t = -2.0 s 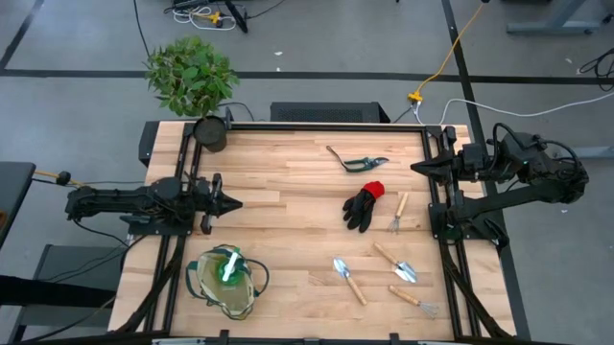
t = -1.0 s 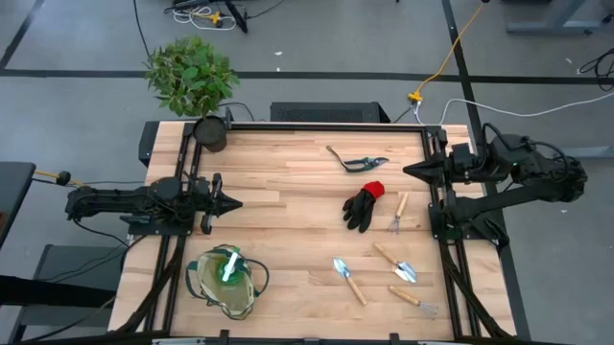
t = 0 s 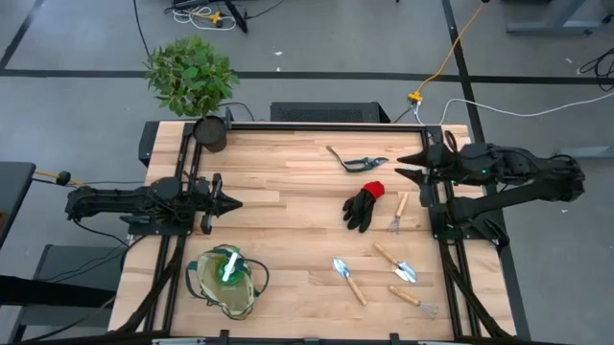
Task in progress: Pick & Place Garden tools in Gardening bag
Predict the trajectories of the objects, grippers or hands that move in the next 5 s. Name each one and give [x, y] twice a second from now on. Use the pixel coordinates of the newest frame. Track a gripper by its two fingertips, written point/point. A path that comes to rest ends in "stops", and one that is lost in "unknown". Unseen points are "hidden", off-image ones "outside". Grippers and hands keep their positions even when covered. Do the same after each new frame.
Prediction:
robot's right gripper: [395, 169]/[397, 160] [390, 161]/[394, 148] [384, 154]/[387, 142] [374, 149]/[375, 137] [363, 155]/[363, 145] [358, 165]/[357, 155] [360, 171]/[359, 162] [358, 175]/[357, 166] stops

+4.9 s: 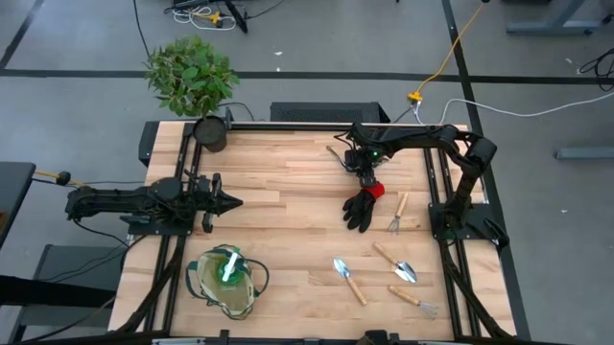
green-handled pruning shears: [366, 164] [366, 166] [366, 166] [358, 159] [349, 153] [339, 149] [334, 149] [329, 168] [320, 181] [309, 190] [299, 199]
robot's right gripper: [357, 177]/[356, 168] [357, 175]/[357, 171] [357, 173]/[357, 171] [353, 165]/[353, 162] [343, 160]/[344, 157] [331, 155]/[331, 152] [331, 153]/[331, 149] [330, 179]/[330, 175] [311, 203]/[310, 199] [297, 212]/[296, 208] [297, 211]/[296, 207]

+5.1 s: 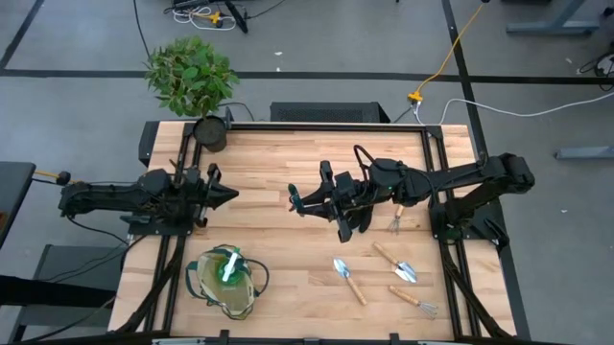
green-handled pruning shears: [296, 200] [296, 200] [296, 200] [296, 200] [296, 187] stops
robot's left gripper: [239, 194]/[239, 194] [248, 185]/[248, 186] [265, 181]/[265, 182] [280, 171]/[279, 184] [286, 167]/[285, 182] [285, 161]/[286, 177] [286, 160]/[286, 177] [296, 165]/[296, 181] [299, 165]/[299, 181] [303, 166]/[303, 181] [303, 170]/[302, 179]
robot's right gripper: [297, 211]/[296, 207] [297, 210]/[296, 207] [297, 210]/[296, 207] [297, 210]/[296, 207] [295, 195]/[295, 191] stops

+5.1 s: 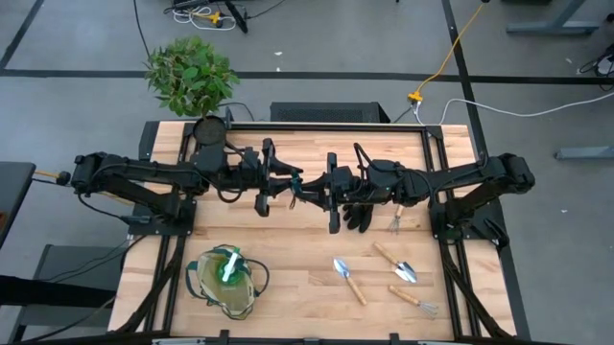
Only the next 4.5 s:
green-handled pruning shears: [296, 186] [296, 187] [296, 187] [296, 188] [296, 189] [287, 192] [268, 207] [252, 237] [237, 264] [228, 276]
robot's left gripper: [303, 172]/[302, 180] [303, 175]/[302, 179] [303, 176]/[302, 180] [303, 176]/[302, 180] [303, 176]/[302, 180] [296, 185]/[295, 189] [273, 182]/[272, 186] [264, 216]/[262, 220] [245, 263]/[242, 267] [238, 279]/[234, 283]
robot's right gripper: [295, 194]/[295, 190] [295, 194]/[295, 190] [295, 194]/[295, 190] [295, 195]/[295, 189] [298, 195]/[298, 182] [307, 190]/[307, 176] stops

